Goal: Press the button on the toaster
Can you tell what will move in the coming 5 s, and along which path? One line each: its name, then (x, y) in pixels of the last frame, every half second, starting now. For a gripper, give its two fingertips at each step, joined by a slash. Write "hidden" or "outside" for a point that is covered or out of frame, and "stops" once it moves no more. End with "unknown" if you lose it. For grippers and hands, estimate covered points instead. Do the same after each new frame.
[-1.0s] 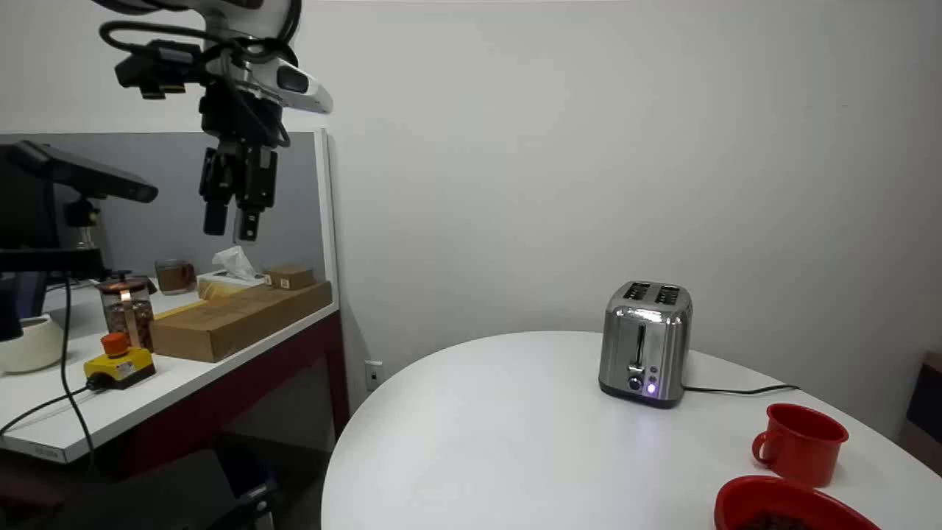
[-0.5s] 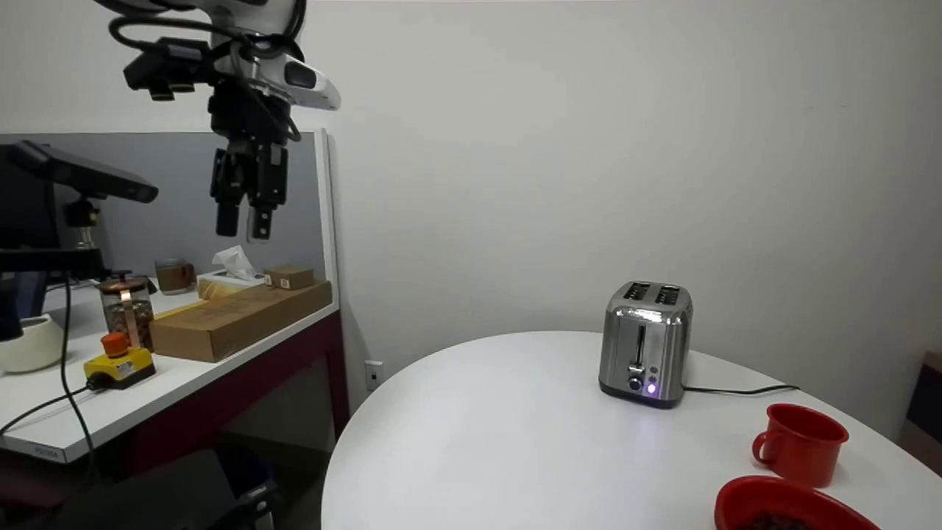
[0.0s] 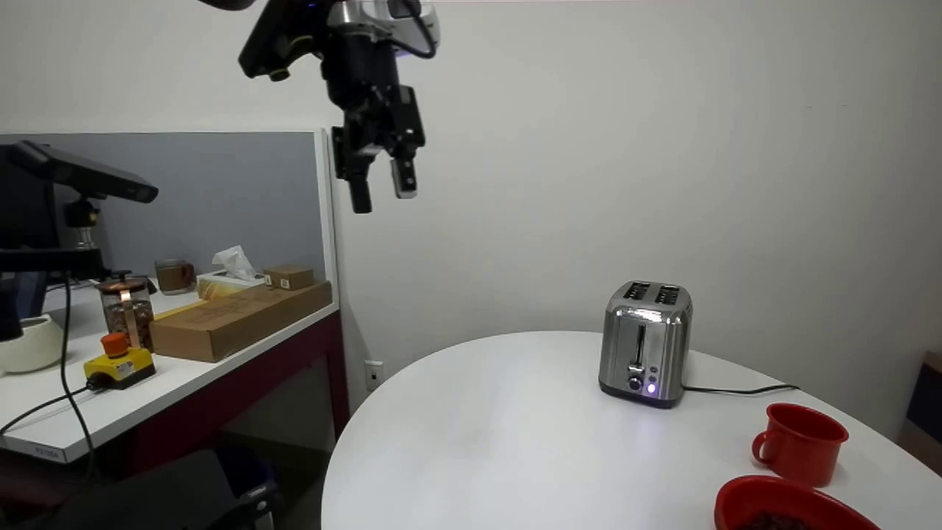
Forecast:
gripper: (406, 198)/(366, 213) (533, 233)/(479, 242) (596, 289)/(540, 293) (646, 320)/(588, 323) (687, 350)/(627, 351) (700, 375)/(642, 374) (710, 398)/(652, 392) (710, 408)/(655, 398) (710, 411)/(657, 400) (704, 404)/(652, 394) (705, 403)/(652, 395)

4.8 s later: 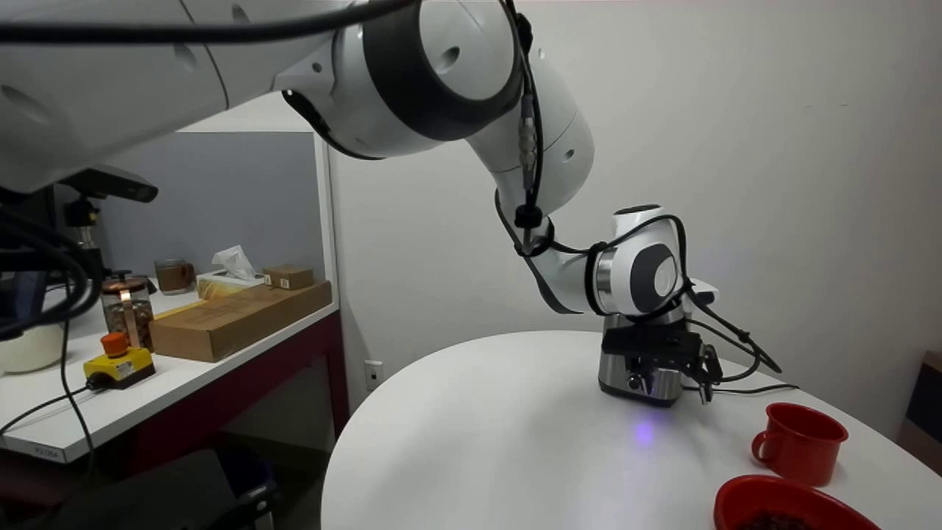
gripper: (705, 403)/(652, 395) (709, 405)/(655, 397) (714, 406)/(659, 398) (713, 408)/(658, 399) (711, 413)/(657, 400) (709, 416)/(658, 396) (702, 418)/(654, 392) (704, 417)/(656, 392) (708, 386)/(656, 370) (665, 335)/(614, 328) (604, 301)/(559, 295)

